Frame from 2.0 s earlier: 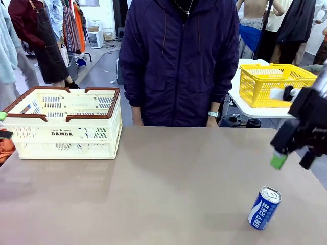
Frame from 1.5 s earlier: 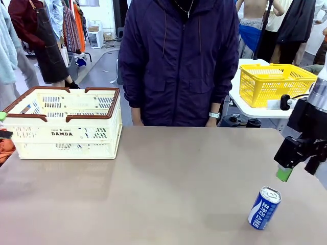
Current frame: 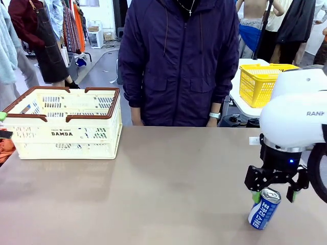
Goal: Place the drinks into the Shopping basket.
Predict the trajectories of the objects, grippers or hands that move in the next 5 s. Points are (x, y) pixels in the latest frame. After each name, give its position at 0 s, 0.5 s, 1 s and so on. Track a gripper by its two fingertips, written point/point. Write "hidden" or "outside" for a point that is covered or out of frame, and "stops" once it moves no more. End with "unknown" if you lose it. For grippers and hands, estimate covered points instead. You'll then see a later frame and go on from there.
blue drink can: (265, 208) (265, 208) (265, 208) (266, 208) (252, 192) (200, 174) (152, 181) (145, 189) stops
robot's right gripper: (289, 201)/(257, 201) (284, 206)/(253, 205) (279, 208)/(256, 208) (277, 208)/(258, 208) (282, 194)/(261, 194) (200, 167)/(183, 172) (154, 180)/(139, 188) (153, 183)/(138, 192) (155, 171)/(130, 184) (170, 138)/(140, 143) (282, 131)/(258, 113)

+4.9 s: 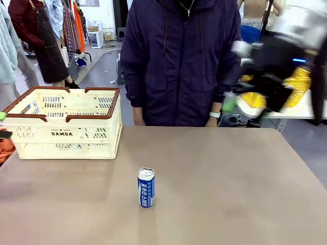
robot's left gripper: (3, 118)/(10, 135) (3, 118)/(10, 135) (3, 118)/(10, 135) (3, 118)/(10, 135) (44, 96)/(31, 111) (98, 136)/(72, 136) (137, 162)/(109, 155) (139, 162)/(110, 158) (155, 173)/(125, 174) (158, 175)/(131, 174) (161, 176)/(134, 174)
robot's right gripper: (255, 124)/(227, 111) outside outside outside stops

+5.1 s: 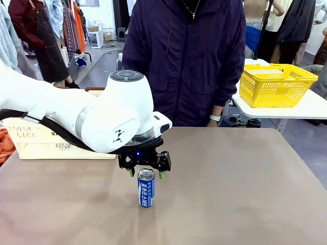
blue drink can: (146, 187) (146, 188) (144, 188) (129, 173) (94, 138) (86, 127) (84, 114) (60, 82) (50, 73) (58, 76) (78, 91)
robot's left gripper: (161, 176)/(135, 173) (157, 180)/(138, 178) (155, 182)/(139, 180) (148, 164)/(131, 163) (106, 119)/(89, 117) (100, 120)/(83, 118) (100, 117)/(83, 115) (70, 68)/(55, 68) (57, 66)/(42, 67) (69, 69)/(56, 69) (86, 89)/(74, 87)

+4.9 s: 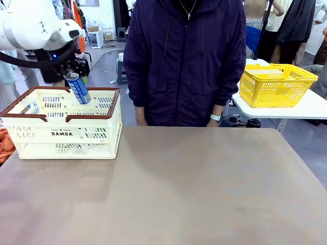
blue drink can: (78, 88) (81, 102) (84, 111) (84, 114) hidden hidden hidden hidden hidden hidden hidden
robot's left gripper: (85, 84)/(73, 82) (88, 105)/(77, 103) (91, 107)/(80, 105) (92, 108)/(78, 106) (93, 102)/(74, 100) (76, 77)/(59, 80) outside outside outside stops

